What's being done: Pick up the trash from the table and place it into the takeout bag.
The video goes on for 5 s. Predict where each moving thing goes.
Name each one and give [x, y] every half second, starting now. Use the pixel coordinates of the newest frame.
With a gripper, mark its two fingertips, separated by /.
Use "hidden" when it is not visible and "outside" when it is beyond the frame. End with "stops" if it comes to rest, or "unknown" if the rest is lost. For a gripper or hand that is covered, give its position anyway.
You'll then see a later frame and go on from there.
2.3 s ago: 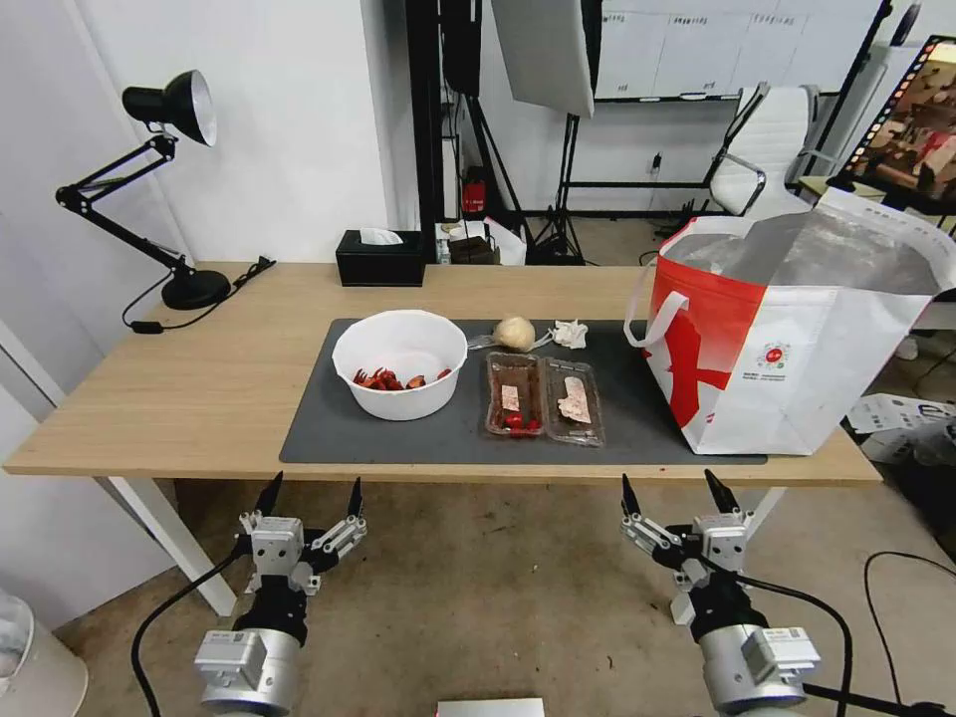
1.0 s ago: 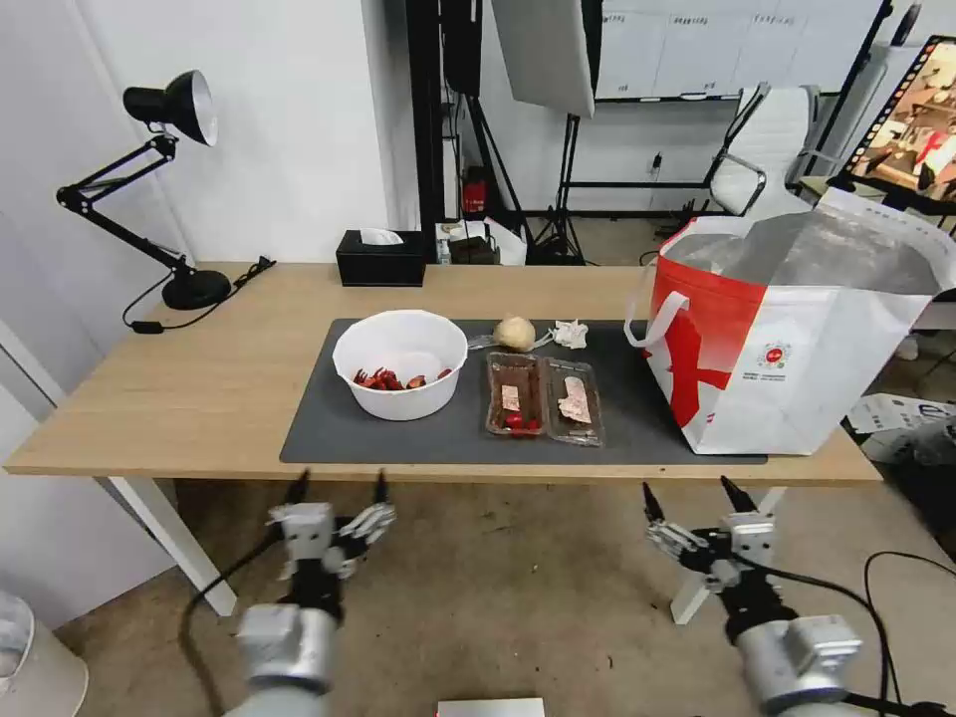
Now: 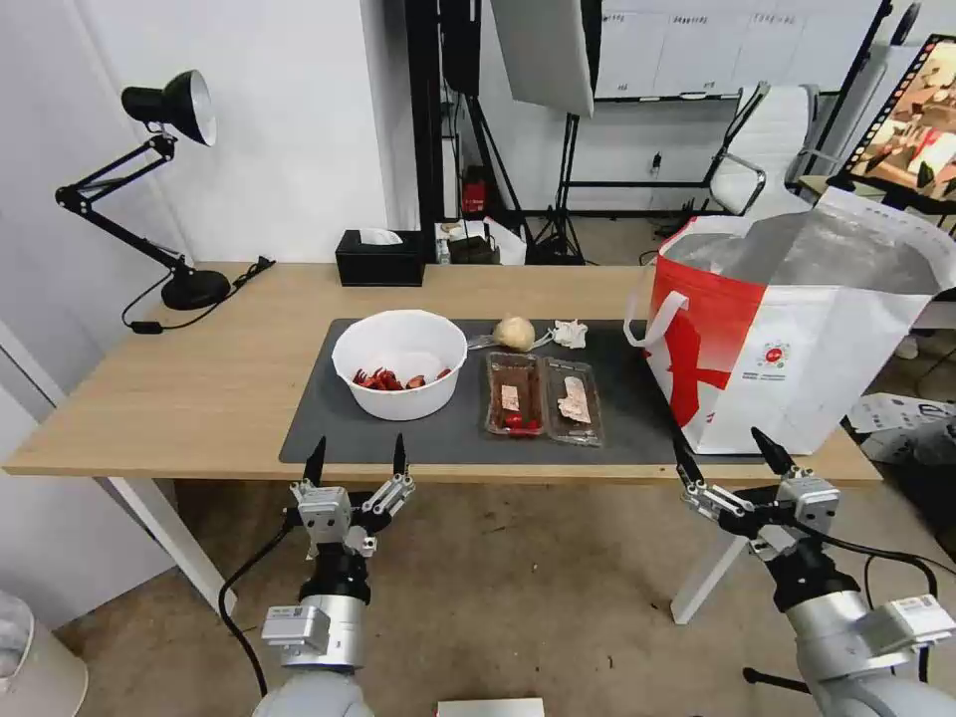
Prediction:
clear plastic clamshell food container: [544, 397] [544, 397] [544, 397] [544, 397] [544, 397] [544, 397] [544, 397] [544, 397] [530, 389] [517, 388] [515, 391]
robot's left gripper: [321, 443]/[401, 437] [323, 446]/[402, 441] [317, 446]/[397, 444] [315, 454]/[392, 452] [311, 461]/[387, 458] [305, 462]/[381, 458] [303, 466]/[380, 461] [300, 469]/[378, 464] [303, 471]/[381, 467] [303, 472]/[380, 468] [298, 464]/[376, 460]
robot's right gripper: [756, 433]/[677, 442] [746, 440]/[670, 449] [676, 442]/[634, 418] [580, 446]/[556, 401] [553, 441]/[530, 395] [545, 444]/[521, 397] [544, 446]/[520, 399] [548, 443]/[525, 395] [568, 414]/[537, 374] [530, 402]/[497, 366] [557, 329]/[512, 319]

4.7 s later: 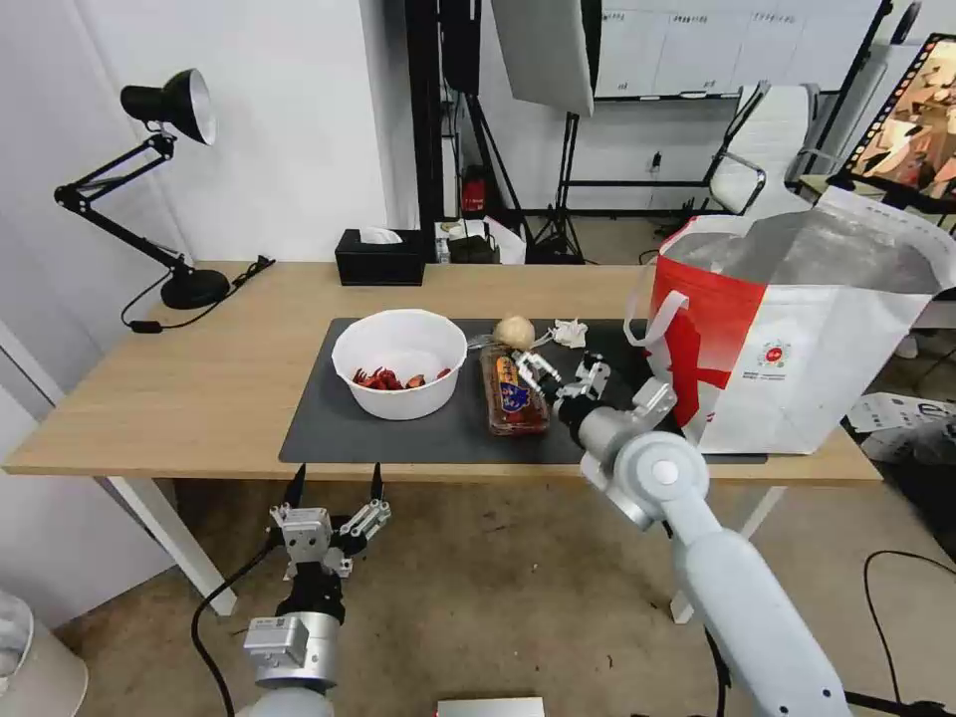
robot's left gripper: [301, 470]/[378, 465] [298, 459]/[376, 456] [317, 455]/[390, 453] [376, 450]/[434, 437] [414, 428]/[459, 406] [444, 416]/[487, 394] [457, 411]/[500, 388] [475, 410]/[518, 388] [478, 407]/[520, 385] [488, 409]/[520, 392] [500, 402]/[509, 398]
robot's right gripper: [540, 387]/[508, 350] [547, 316]/[507, 328] [503, 325]/[495, 332] [488, 349]/[487, 350] [477, 354]/[477, 354] [485, 351]/[485, 351] [499, 351]/[499, 351] [507, 358]/[507, 358] stops

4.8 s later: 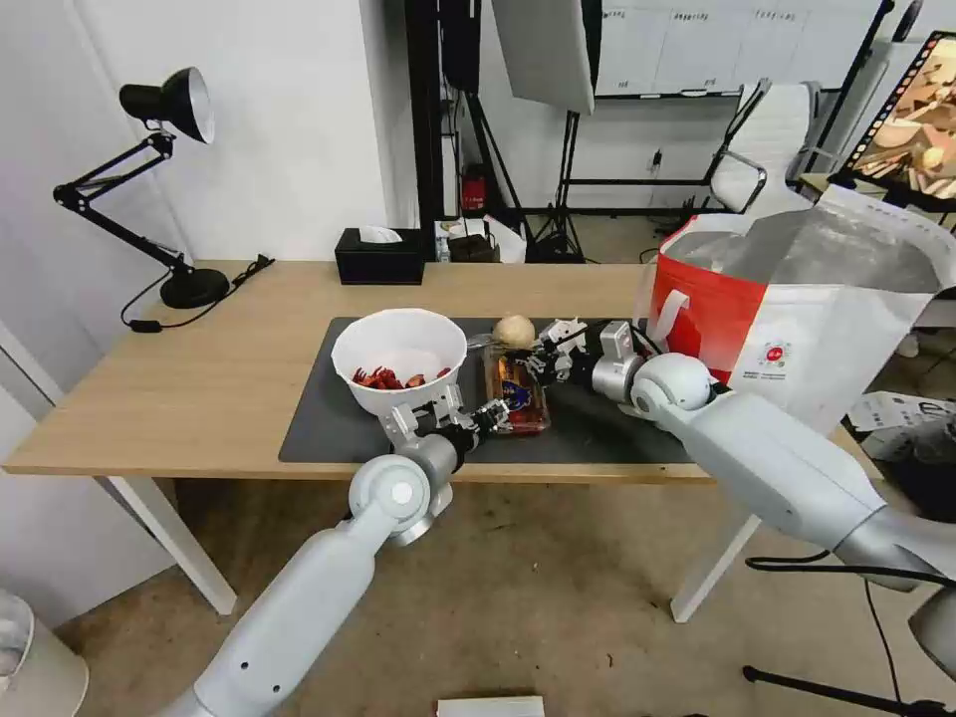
clear plastic clamshell food container: [517, 390] [512, 353] [508, 316] [558, 221] [708, 149] [799, 163] [823, 202] hidden hidden hidden hidden
robot's left gripper: [496, 404]/[514, 395] [502, 397]/[503, 397] [508, 357]/[508, 357] [513, 220]/[513, 220] [723, 138]/[723, 138] [761, 196]/[761, 196] [772, 208]/[781, 223] [694, 176]/[733, 223] [455, 287]/[516, 329] [352, 434]/[421, 463] [340, 456]/[410, 480]
robot's right gripper: [507, 355]/[507, 355] [511, 363]/[511, 363] [578, 309]/[570, 311] [648, 384]/[603, 393] [685, 435]/[617, 446] [682, 441]/[614, 452] [701, 442]/[631, 453] [711, 436]/[638, 447] [737, 430]/[659, 441] [753, 456]/[671, 466] [723, 491]/[648, 500]

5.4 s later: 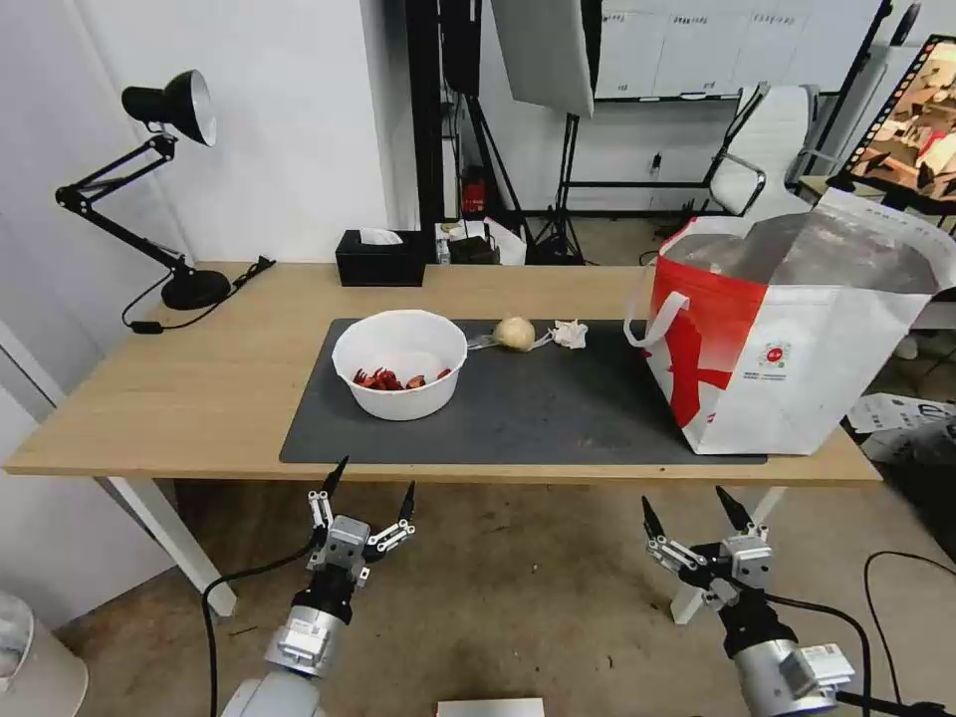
robot's left gripper: [343, 461]/[413, 485] [345, 460]/[414, 485] [337, 455]/[407, 479] [336, 457]/[405, 480] [331, 456]/[400, 479] [329, 454]/[397, 476] [326, 451]/[394, 473] [328, 453]/[396, 475] stops
robot's right gripper: [721, 491]/[646, 500] [708, 481]/[635, 490] [622, 392]/[565, 408] [588, 337]/[532, 341] [598, 312]/[545, 307] [602, 308]/[551, 303] [601, 322]/[551, 321] [608, 334]/[558, 333] [602, 335]/[553, 331] [596, 338]/[551, 334] [585, 336]/[566, 334]

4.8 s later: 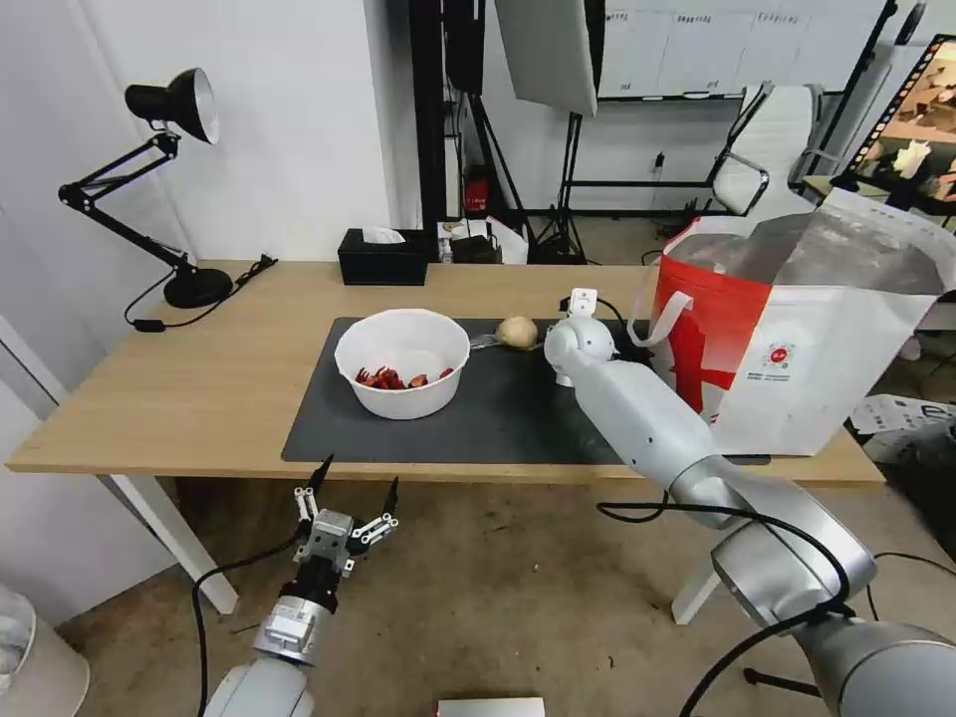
crumpled white tissue: hidden hidden [580, 236] [674, 163] hidden hidden hidden hidden hidden hidden hidden
robot's left gripper: [329, 459]/[396, 481] [330, 459]/[397, 481] [332, 458]/[400, 480] [330, 455]/[398, 478] [340, 459]/[408, 482] [338, 461]/[407, 485] [336, 454]/[407, 478] [325, 453]/[399, 473] [333, 478]/[404, 496] stops
robot's right gripper: [589, 337]/[560, 334] [578, 334]/[575, 334] [585, 266]/[585, 266] [672, 160]/[672, 160] [834, 202]/[828, 201] [845, 223]/[787, 221] [779, 214]/[700, 212] [703, 342]/[634, 359] [692, 466]/[627, 481] [686, 476]/[623, 491] [684, 481]/[621, 495]

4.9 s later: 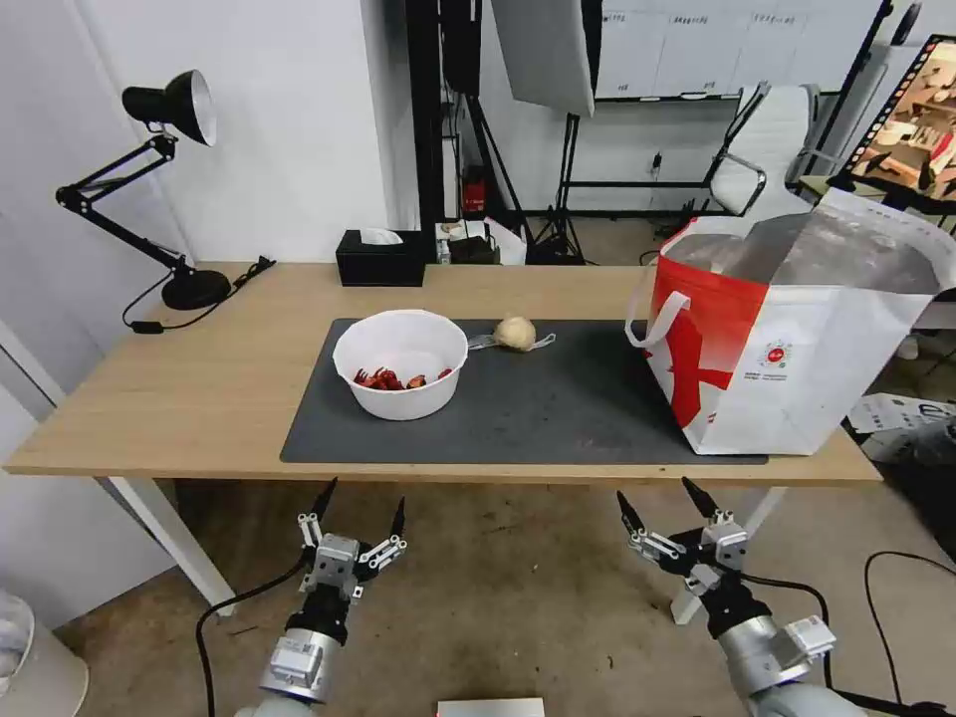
round bun with clear plastic wrapper: [514, 333] [514, 333] [514, 333] [514, 333] [514, 333] [514, 333] [515, 326] [550, 290] [704, 210] [796, 161] hidden
robot's left gripper: [332, 482]/[403, 500] [330, 481]/[402, 499] [325, 478]/[398, 496] [315, 488]/[389, 504] [305, 494]/[380, 509] [304, 493]/[379, 508] [305, 496]/[381, 511] [313, 498]/[388, 515] [324, 491]/[397, 510] [330, 488]/[403, 508] [333, 489]/[405, 510]
robot's right gripper: [684, 481]/[621, 495] [672, 460]/[610, 475] [612, 352]/[559, 364] [551, 300]/[504, 306] [538, 319]/[493, 329] [533, 326]/[497, 331] [522, 331]/[511, 332] [536, 280]/[532, 281] [755, 149]/[749, 149] [802, 199]/[781, 200] [820, 204]/[752, 206]

